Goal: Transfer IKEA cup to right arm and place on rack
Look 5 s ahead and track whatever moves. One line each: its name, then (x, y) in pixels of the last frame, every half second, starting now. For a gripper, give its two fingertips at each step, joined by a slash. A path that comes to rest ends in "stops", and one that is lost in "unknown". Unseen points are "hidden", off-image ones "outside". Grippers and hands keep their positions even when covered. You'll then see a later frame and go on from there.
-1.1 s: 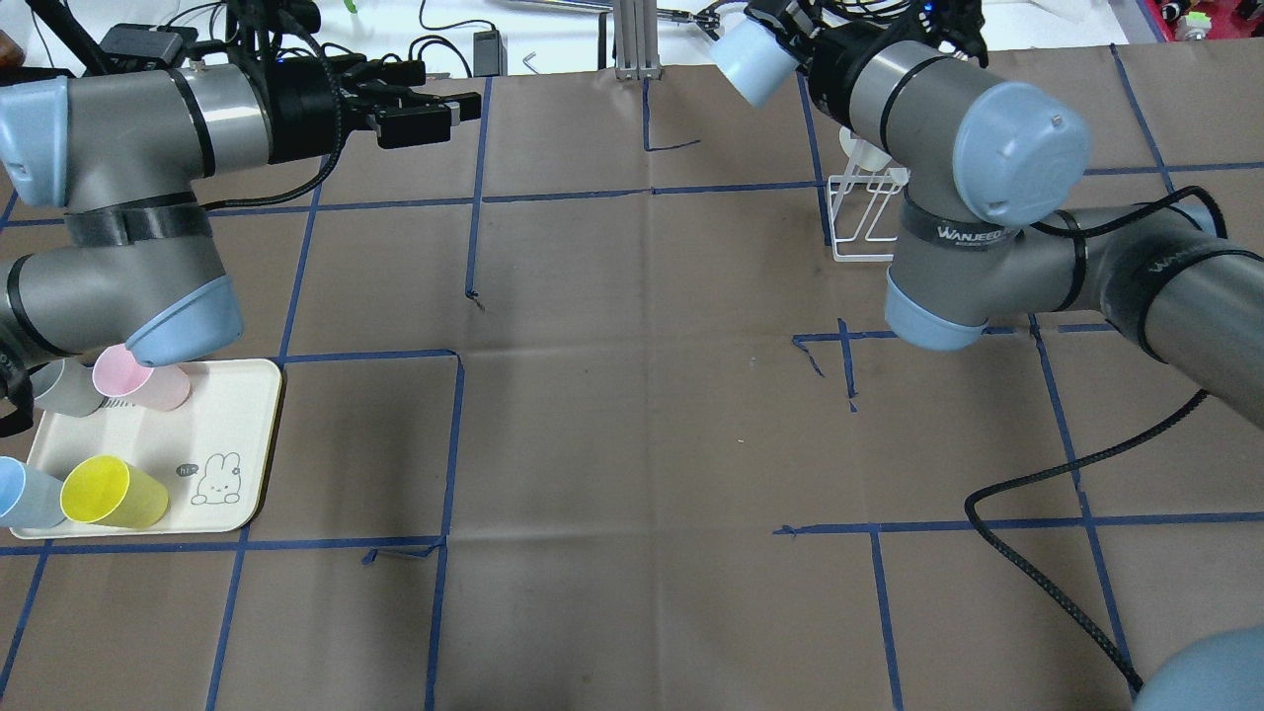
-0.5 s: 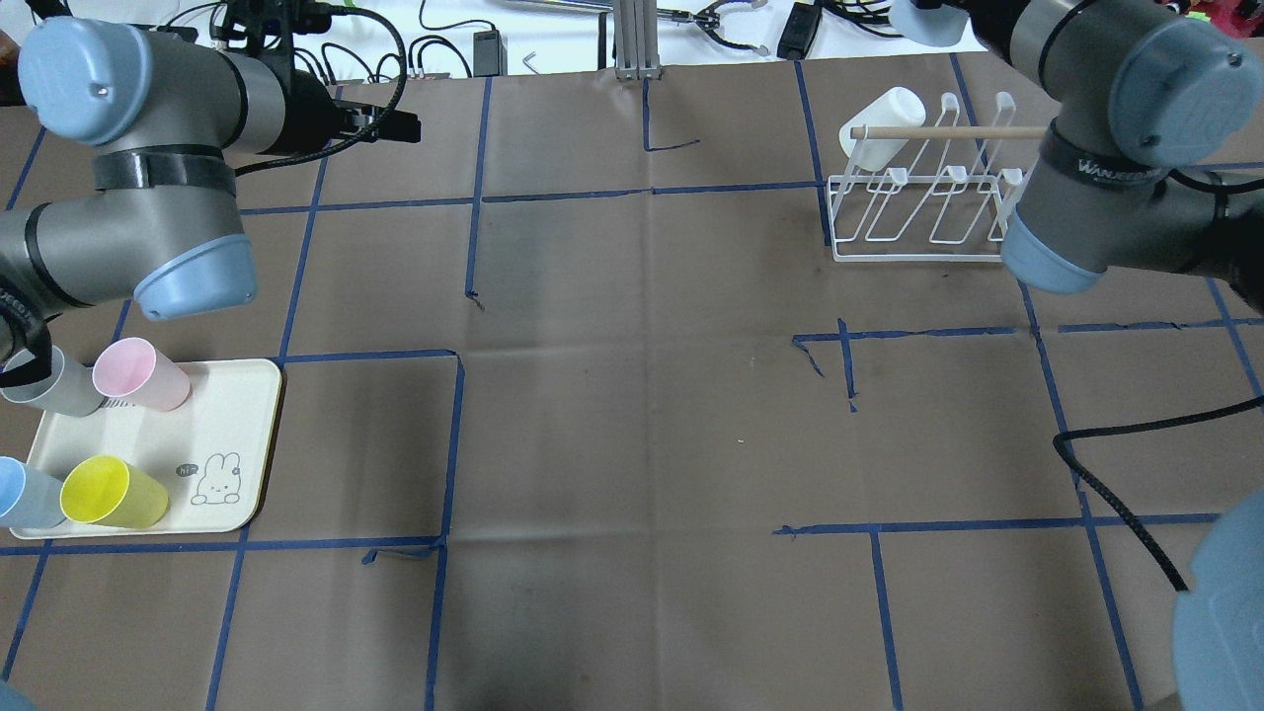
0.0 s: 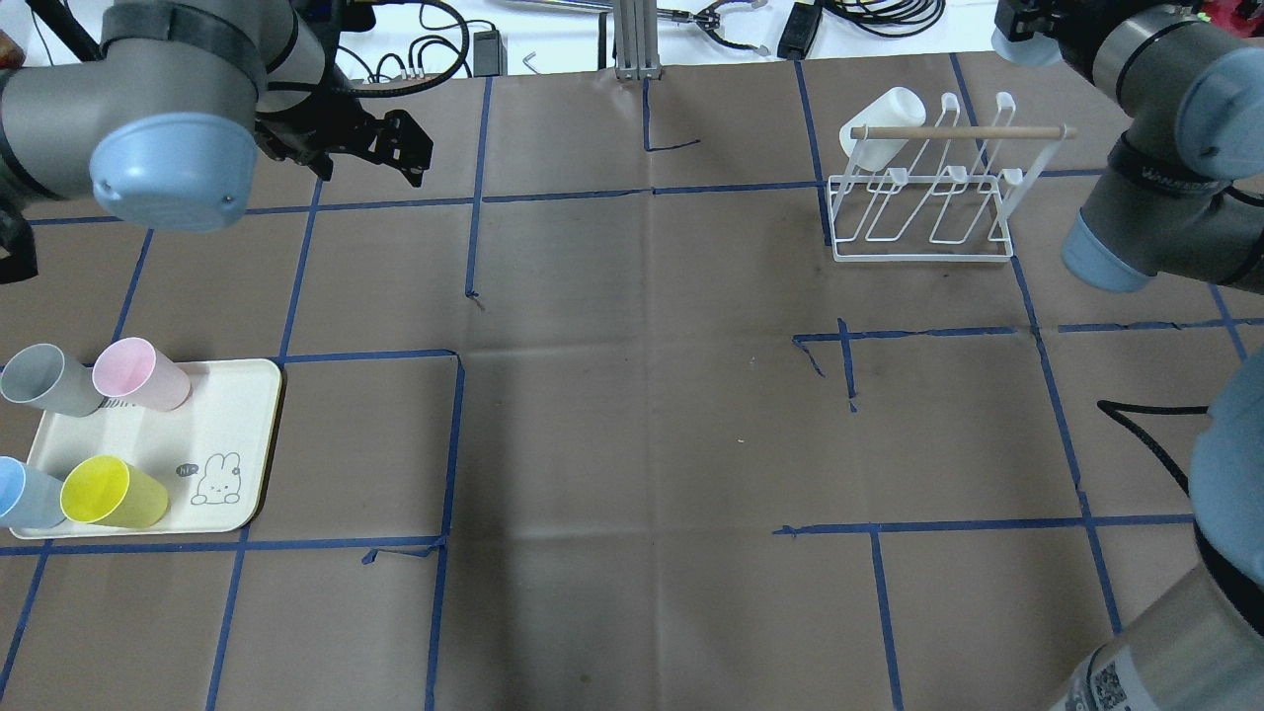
light blue cup: (1027, 36) (1038, 46) (1029, 67) (1013, 94) (1000, 119) stops
robot's left gripper: (332, 173)/(414, 178) (286, 200)/(381, 204) (279, 221)/(375, 223) (281, 234)/(377, 234) (281, 225)/(377, 224) stops
robot's right gripper: outside (1025, 22)/(1084, 16) (1007, 47)/(1063, 41) (993, 70)/(1051, 65) (986, 71)/(1062, 64) (962, 9)/outside outside (842, 19)/(930, 5) (813, 123)/(908, 121) (866, 261)/(976, 257) (879, 291)/(993, 288)

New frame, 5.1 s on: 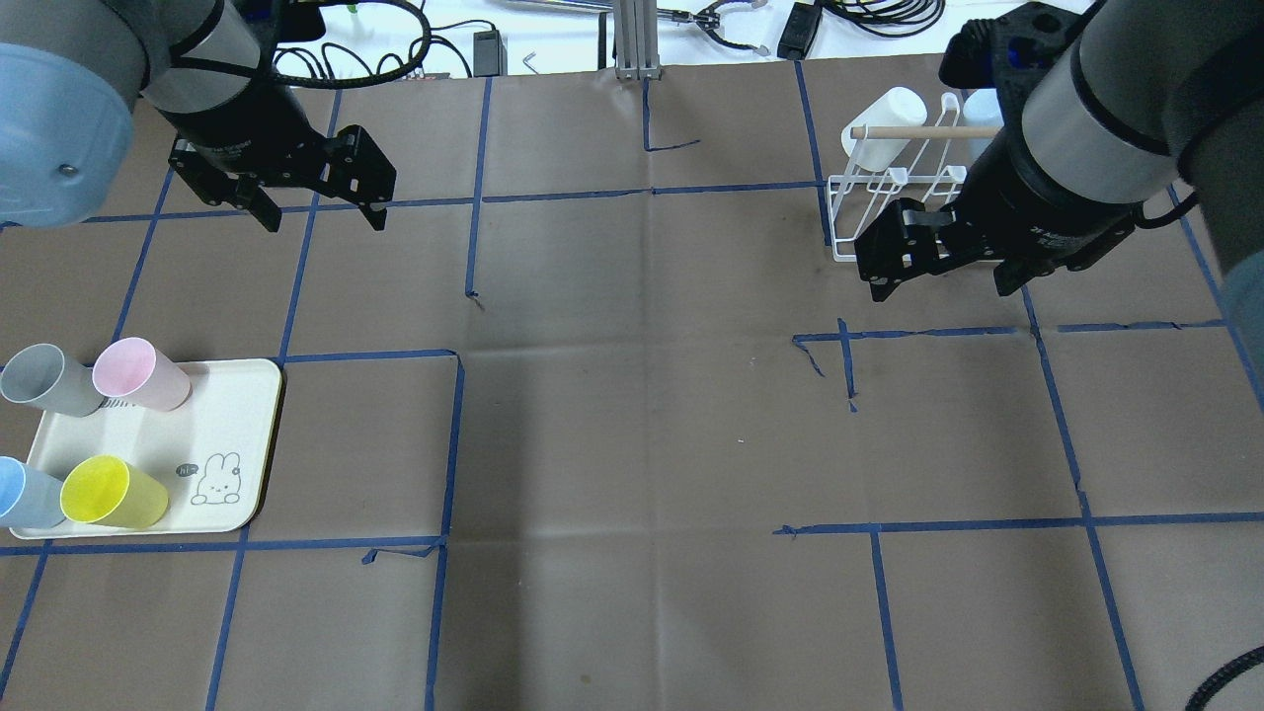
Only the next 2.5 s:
robot's right gripper: (877, 289)/(990, 285) (868, 265)/(976, 262) (865, 228)/(971, 225) stops

